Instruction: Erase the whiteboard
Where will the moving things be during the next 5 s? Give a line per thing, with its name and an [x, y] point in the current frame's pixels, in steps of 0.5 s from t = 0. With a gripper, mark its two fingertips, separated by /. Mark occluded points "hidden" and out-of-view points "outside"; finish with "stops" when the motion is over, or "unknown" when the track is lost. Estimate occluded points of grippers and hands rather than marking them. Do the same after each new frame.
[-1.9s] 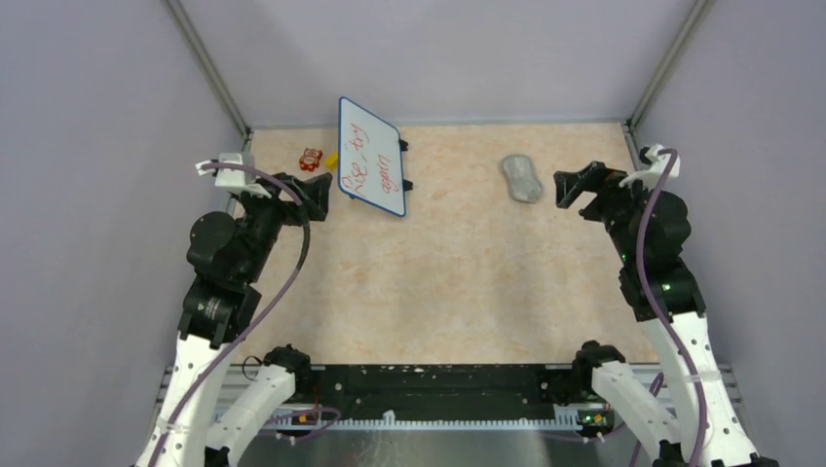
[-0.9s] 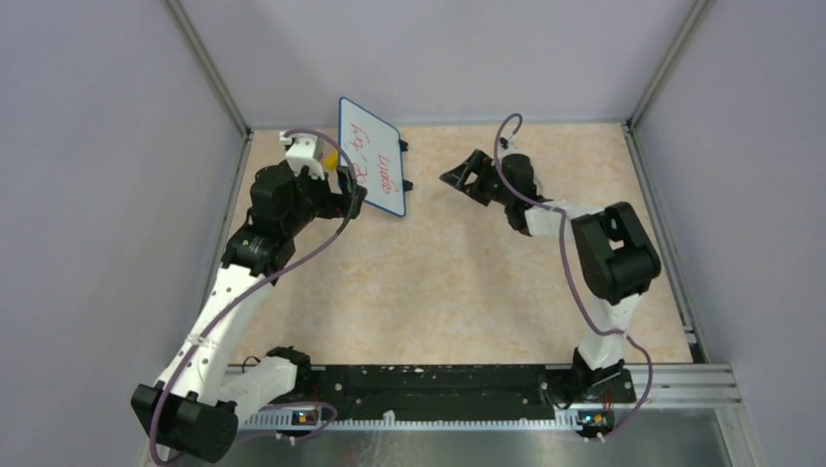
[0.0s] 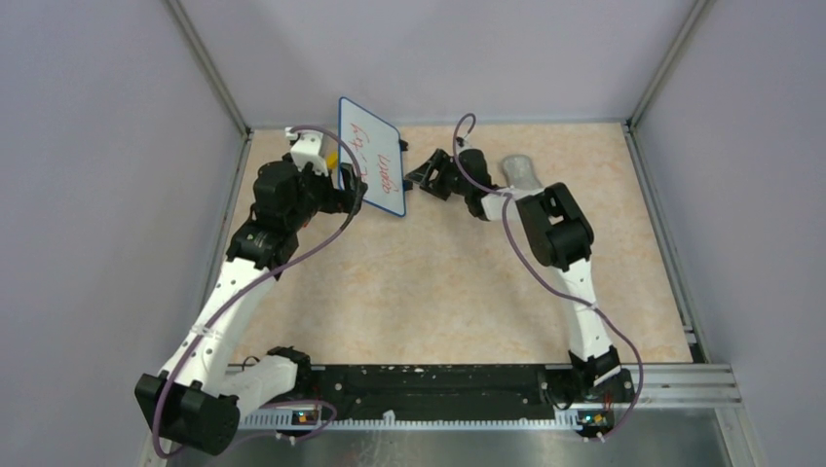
blue-framed whiteboard: [372, 157] [370, 157] [370, 157] [381, 161] [387, 164] [387, 164] [387, 164] [386, 163] [391, 170] [396, 192] [400, 207]
robot's left gripper: [328, 176]/[365, 184] [325, 176]/[362, 183] [324, 177]/[362, 184] [303, 175]/[342, 178] [304, 174]/[342, 177] [310, 175]/[347, 179] [312, 175]/[349, 180] [312, 175]/[349, 180] [313, 176]/[349, 180] [315, 177]/[351, 180] [339, 187]/[370, 191]
robot's right gripper: [406, 178]/[418, 187] [399, 183]/[409, 189] [402, 185]/[409, 188] [409, 199]/[415, 203] [421, 227]/[421, 227] [407, 200]/[419, 207] [404, 198]/[415, 208] [408, 201]/[412, 208] [411, 211]/[416, 217] [419, 233]/[423, 238] [427, 255]/[431, 259]

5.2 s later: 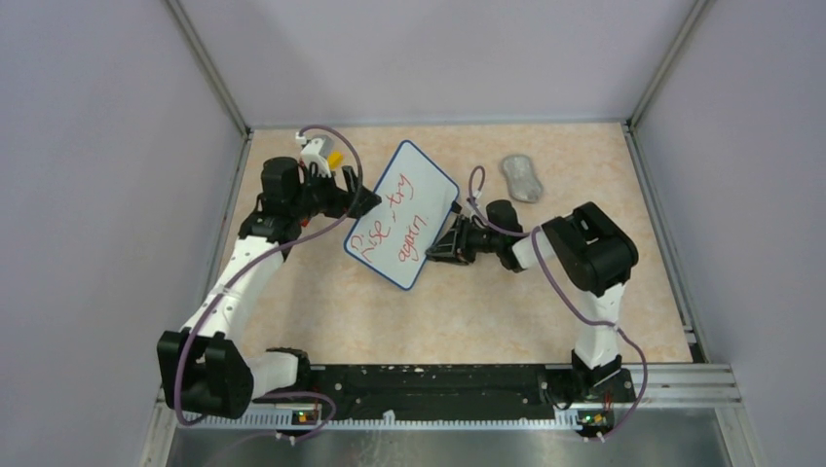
blue-framed whiteboard: [401, 214] [410, 211] [414, 210] [414, 210] [416, 211] [418, 211] [417, 207] [415, 203] stops
grey eraser pad: [521, 178] [521, 178] [521, 178] [521, 178] [521, 178] [521, 178] [521, 178] [521, 178] [521, 178] [524, 183] [500, 177]
robot's left gripper: [353, 195]/[379, 197] [366, 203]/[383, 202] [371, 202]/[386, 201] [385, 201]/[398, 202] [387, 202]/[391, 202] [394, 199]/[395, 199] [394, 188]/[395, 188] [391, 187]/[400, 185] [375, 174]/[406, 171] [373, 172]/[403, 175] [377, 175]/[394, 176]
robot's right gripper: [429, 254]/[434, 257] [440, 247]/[445, 251] [452, 231]/[472, 239] [500, 163]/[531, 172] [511, 163]/[540, 169] [512, 174]/[540, 178] [510, 177]/[538, 180] [506, 176]/[534, 176] [496, 164]/[522, 161] [509, 169]/[512, 169] [491, 158]/[491, 158]

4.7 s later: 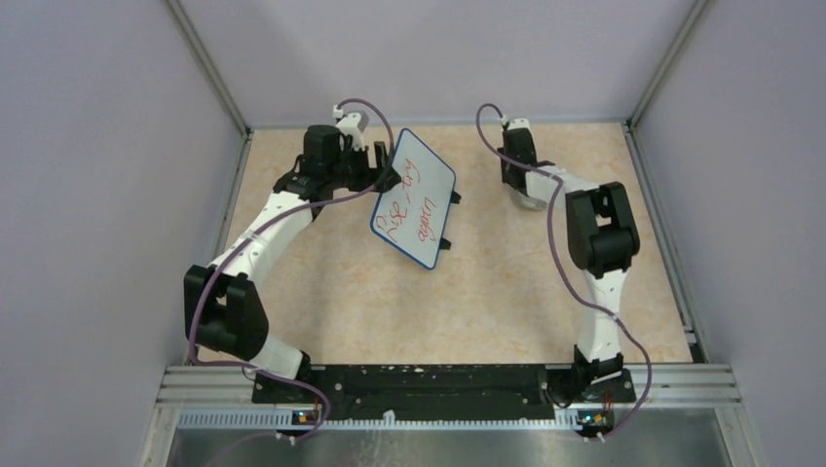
grey eraser pad: [525, 186] [483, 172] [458, 178] [438, 178] [421, 177] [433, 179] [443, 189] [417, 185] [441, 191] [433, 194] [409, 194]
robot's left gripper: [372, 175]/[399, 177] [382, 179]/[394, 179] [387, 185]/[391, 185] stops
robot's right gripper: [512, 173]/[512, 173] [474, 156]/[474, 156] [447, 159]/[447, 159] [427, 163]/[427, 163] [401, 164]/[401, 164] [416, 167]/[416, 167] [429, 178]/[429, 178] [395, 175]/[395, 175] [425, 178]/[425, 178] [428, 181]/[428, 181] [390, 182]/[390, 182]

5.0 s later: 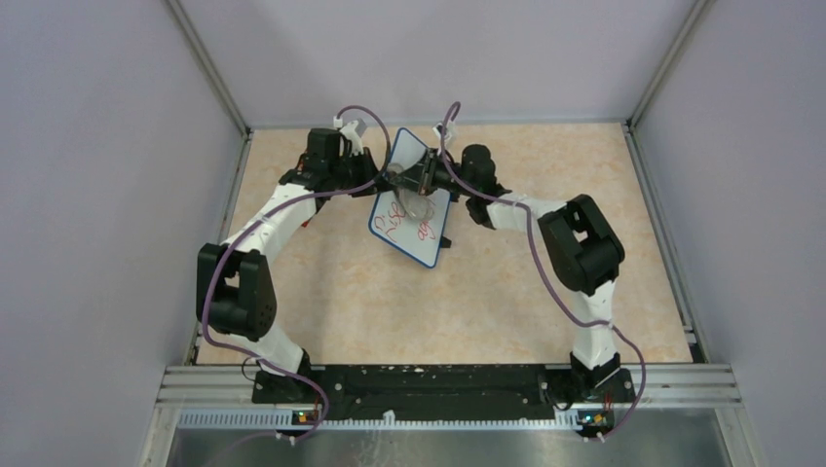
grey eraser pad: [409, 194] [428, 197] [442, 200] [447, 207] [451, 214] [451, 218] [436, 216] [435, 218] [430, 222] [430, 229] [440, 235]
robot's right gripper: [391, 182]/[391, 182] [423, 187]/[423, 187] [423, 188]/[423, 188] [396, 191]/[396, 191] [425, 199]/[425, 199] [437, 204]/[437, 204] [403, 201]/[403, 201] [434, 203]/[434, 203] [412, 206]/[412, 206] [417, 212]/[417, 212] [428, 218]/[428, 218]

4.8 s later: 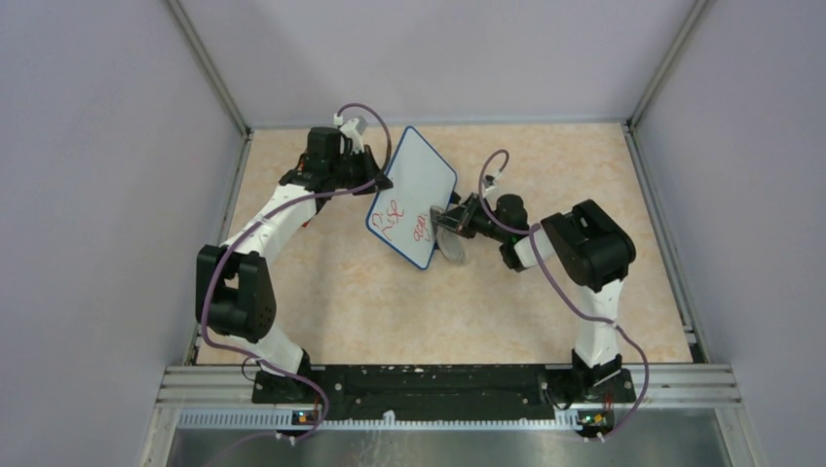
grey eraser pad: [448, 236] [423, 233] [415, 234] [418, 238] [427, 244] [429, 250] [421, 250] [422, 250] [421, 249] stops
robot's right gripper: [433, 219]/[433, 219] [402, 216]/[402, 216] [420, 221]/[420, 221] [422, 223]/[422, 223] [402, 229]/[402, 229] [425, 232]/[425, 232] [393, 236]/[393, 236] [418, 233]/[418, 233] [399, 233]/[399, 233] [418, 233]/[418, 233] [402, 228]/[402, 228]

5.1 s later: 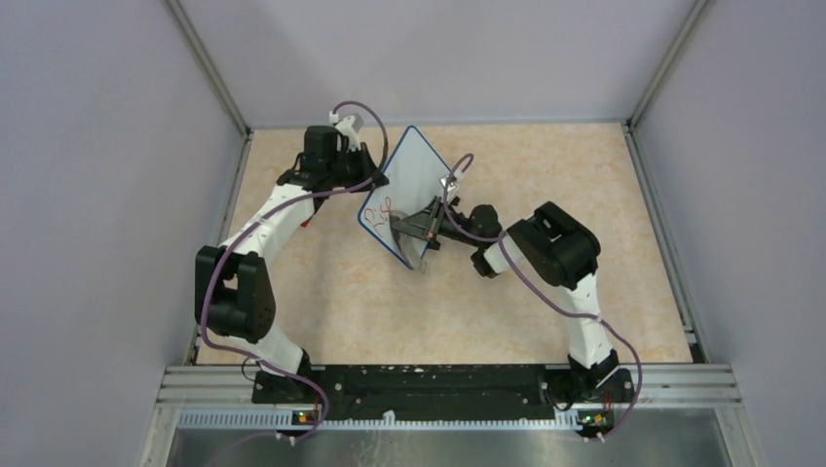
grey eraser pad: [408, 243] [420, 247] [425, 249] [431, 248] [426, 249] [417, 250] [410, 252] [421, 200] [431, 185] [435, 193] [414, 214]
robot's right gripper: [393, 226]/[393, 226] [420, 234]/[420, 234] [395, 231]/[395, 231] [423, 233]/[423, 233] [391, 231]/[391, 231] [420, 234]/[420, 234] [396, 236]/[396, 236] [425, 179]/[425, 179] [420, 159]/[420, 159] [425, 178]/[425, 178] [394, 209]/[394, 209]

